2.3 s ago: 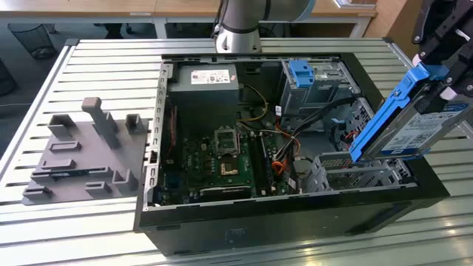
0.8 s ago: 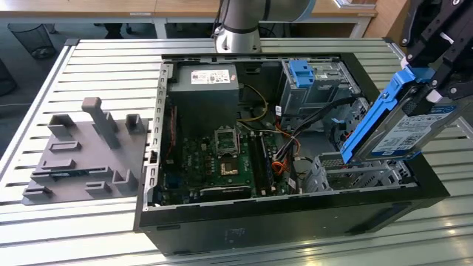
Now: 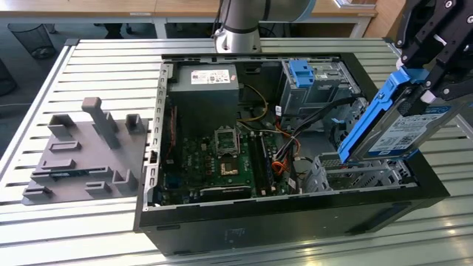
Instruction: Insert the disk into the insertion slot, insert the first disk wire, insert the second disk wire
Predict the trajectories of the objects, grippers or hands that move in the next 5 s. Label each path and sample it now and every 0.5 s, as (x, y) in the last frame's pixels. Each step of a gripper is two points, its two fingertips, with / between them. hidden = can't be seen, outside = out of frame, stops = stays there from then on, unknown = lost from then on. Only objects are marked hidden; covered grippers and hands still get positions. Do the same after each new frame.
hard disk in blue caddy: (404, 118) (403, 119) (401, 119) (398, 120) (395, 121) (393, 122) (391, 123) (389, 123) (387, 124) (385, 125) (384, 126)
gripper: (393, 93)/(406, 110) (392, 94)/(404, 111) (390, 95)/(402, 111) (387, 95)/(399, 112) (382, 97)/(394, 113) (378, 99)/(389, 115) (378, 100)/(389, 116) (377, 100)/(388, 117) (374, 101)/(385, 118) (372, 103)/(382, 119) (371, 104)/(381, 120)

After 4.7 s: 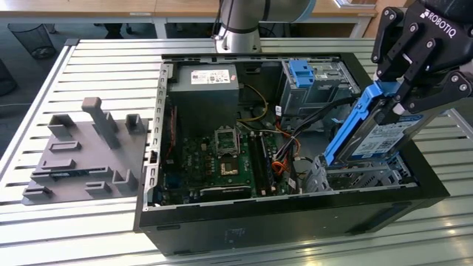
hard disk in blue caddy: (384, 126) (383, 126) (382, 127) (381, 128) (380, 129) (380, 130) (378, 132) (377, 133) stops
gripper: (371, 103)/(382, 119) (370, 104)/(380, 120) (369, 105)/(379, 121) (368, 105)/(378, 121) (367, 106)/(377, 122) (366, 108)/(376, 124) (365, 110)/(374, 126) (364, 112)/(373, 128) (363, 113)/(372, 129) stops

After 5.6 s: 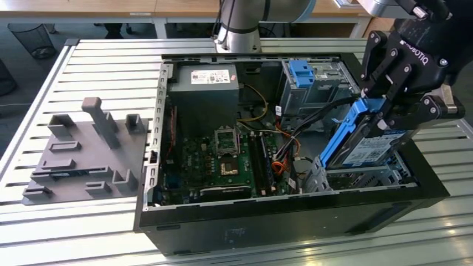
hard disk in blue caddy: (375, 137) (374, 138) (373, 140) (372, 141) (371, 142) (370, 143) (369, 144) (368, 146) (368, 147) (367, 149) (365, 150)
gripper: (360, 117)/(369, 133) (360, 118)/(368, 134) (359, 119)/(367, 135) (358, 120)/(367, 136) (358, 121)/(366, 137) (357, 122)/(365, 138) (356, 123)/(365, 139) (356, 125)/(364, 140) (355, 126)/(363, 142) (354, 128)/(361, 143) (352, 130)/(360, 145)

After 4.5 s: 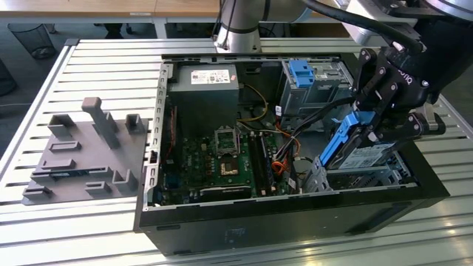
hard disk in blue caddy: (367, 149) (365, 150) (364, 152) (362, 154) (361, 156) (360, 157) (359, 159) (356, 163) (352, 168) (347, 174) (343, 180)
gripper: (354, 128)/(361, 143) (352, 130)/(360, 145) (351, 132)/(359, 147) (350, 134)/(357, 149) (348, 136)/(356, 151) (347, 138)/(354, 153) (346, 140)/(353, 155) (344, 143)/(351, 158) (343, 145)/(350, 160) (341, 144)/(350, 163) (341, 148)/(347, 163)

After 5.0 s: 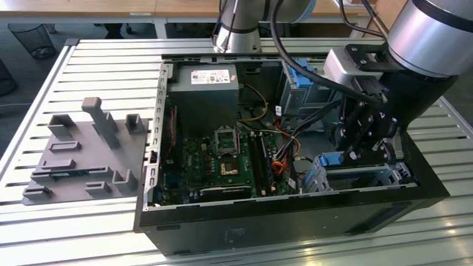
gripper: (341, 148)/(347, 163) (343, 155)/(344, 158) (343, 155)/(343, 156) (343, 155)/(343, 155) (344, 155)/(344, 155) (345, 155)/(345, 155) (347, 155)/(347, 155) (349, 155)/(349, 155) (350, 154)/(351, 154) (351, 150)/(351, 150) (353, 147)/(353, 148)

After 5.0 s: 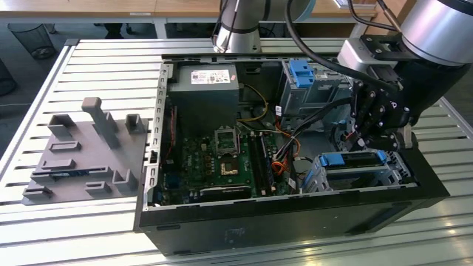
gripper: (353, 147)/(353, 148) (355, 146)/(356, 146) (356, 143)/(357, 143) (356, 141)/(357, 141) (358, 138)/(358, 139) (360, 136)/(360, 136) (360, 135)/(360, 135) (359, 132)/(361, 136) (358, 128)/(361, 136) stops

